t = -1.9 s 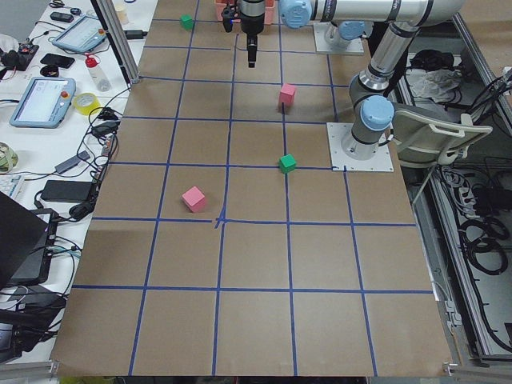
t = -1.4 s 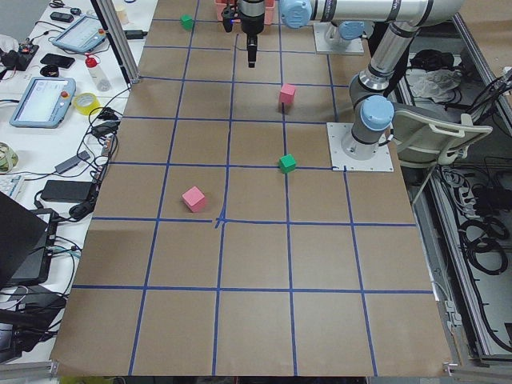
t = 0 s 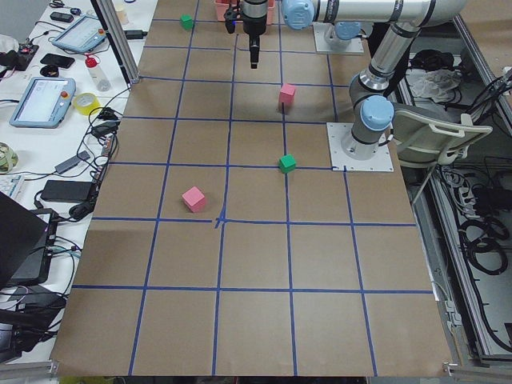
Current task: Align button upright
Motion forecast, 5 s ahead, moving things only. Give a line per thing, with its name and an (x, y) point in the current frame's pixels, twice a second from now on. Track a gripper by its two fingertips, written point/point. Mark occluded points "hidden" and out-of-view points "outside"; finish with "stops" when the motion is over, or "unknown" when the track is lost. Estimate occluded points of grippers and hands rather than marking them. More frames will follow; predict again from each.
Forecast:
robot's right gripper: outside outside outside (238, 3)/outside (242, 11)/(242, 2) (245, 14)/(245, 7) (244, 5)/(244, 1) outside outside (216, 37)/(214, 33) (214, 65)/(212, 63)

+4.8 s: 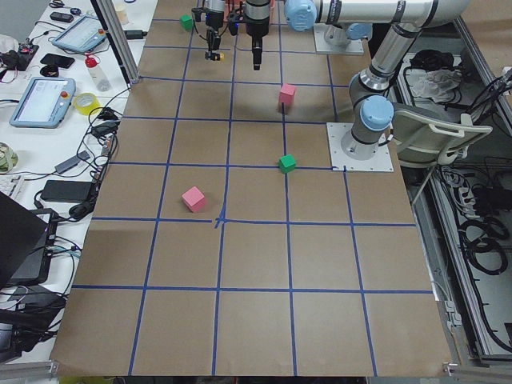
yellow-capped black push button: (214, 56) (217, 73) (219, 77) (221, 80) (222, 82) (224, 85) stops
robot's left gripper: (257, 70)/(257, 54) (257, 70)/(257, 54) (258, 71)/(258, 55) (259, 73)/(258, 57) (259, 75)/(258, 58) (258, 76)/(257, 60) (258, 77)/(257, 60) (258, 77)/(258, 61) (253, 74)/(253, 58) (247, 72)/(248, 55) (243, 78)/(243, 62)
robot's right gripper: (214, 58)/(211, 55) (217, 76)/(215, 74) (220, 81)/(218, 80) (222, 84)/(219, 82) (223, 84)/(221, 83) (225, 86)/(223, 84) (224, 83)/(220, 80) (220, 68)/(214, 63) (226, 52)/(220, 47) (237, 22)/(233, 13) (236, 1)/outside

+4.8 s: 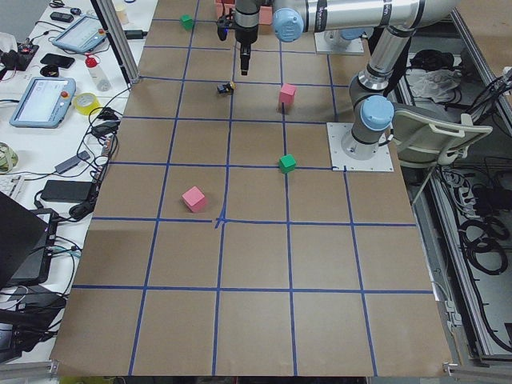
robot's left gripper: (245, 75)/(246, 59) (241, 79)/(239, 63) (243, 76)/(236, 61) (242, 81)/(234, 67) (237, 86)/(230, 73) (234, 91)/(228, 77) (232, 90)/(228, 79) (234, 90)/(230, 78) (231, 91)/(228, 80) (229, 90)/(227, 82) (228, 88)/(226, 82)

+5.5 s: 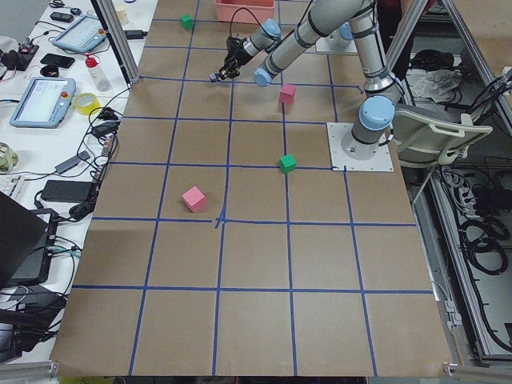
yellow-capped black push button: (217, 76) (221, 74) (225, 73) (227, 74) stops
robot's left gripper: (222, 80)/(221, 74) (224, 78)/(223, 71) (230, 72)/(228, 65) (235, 74)/(232, 67) (236, 75)/(233, 69) (233, 78)/(227, 64) (231, 67)/(224, 50) (242, 60)/(238, 41) (249, 56)/(248, 38) (236, 62)/(235, 44) (233, 63)/(233, 46)

